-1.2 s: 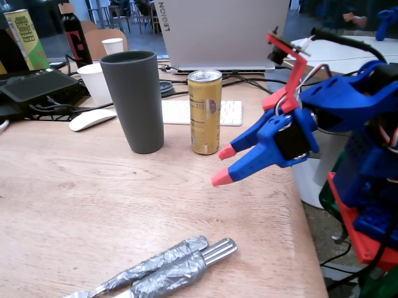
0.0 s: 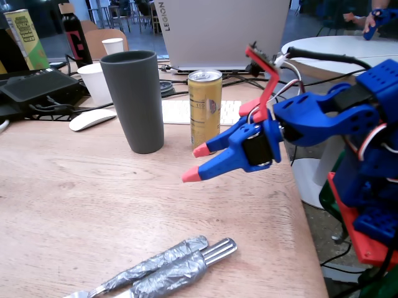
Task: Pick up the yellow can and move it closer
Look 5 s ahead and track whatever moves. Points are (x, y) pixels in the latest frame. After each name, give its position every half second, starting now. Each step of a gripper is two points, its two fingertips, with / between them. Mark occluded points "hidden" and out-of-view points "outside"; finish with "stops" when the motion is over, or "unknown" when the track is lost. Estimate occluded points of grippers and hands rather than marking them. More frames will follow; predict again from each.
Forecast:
yellow can: (205, 112) (205, 112) (205, 112) (205, 112) (205, 112) (205, 112) (205, 112) (201, 110) (194, 107) (184, 103) (178, 103)
blue robot gripper: (183, 179)/(193, 153) (182, 135)/(197, 114) (181, 91)/(200, 74) (180, 47)/(203, 34) (196, 92)/(224, 70) (211, 129)/(241, 99) (185, 133)/(208, 104) (178, 123)/(196, 102) (169, 118)/(185, 99) (155, 121)/(173, 94) (146, 124)/(165, 94)

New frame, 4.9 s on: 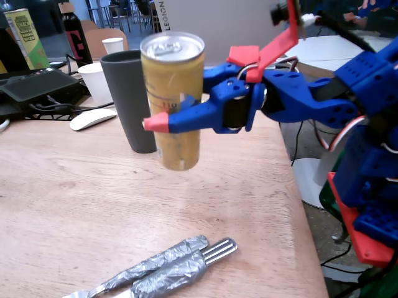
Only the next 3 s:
yellow can: (175, 99) (195, 124) (227, 156) (231, 159) (236, 162) (240, 165) (240, 165)
blue robot gripper: (144, 124)/(163, 91) (165, 139)/(182, 113) (202, 174)/(213, 147) (207, 179)/(217, 150) (213, 184)/(221, 154) (218, 188)/(225, 158) (218, 188)/(225, 158)

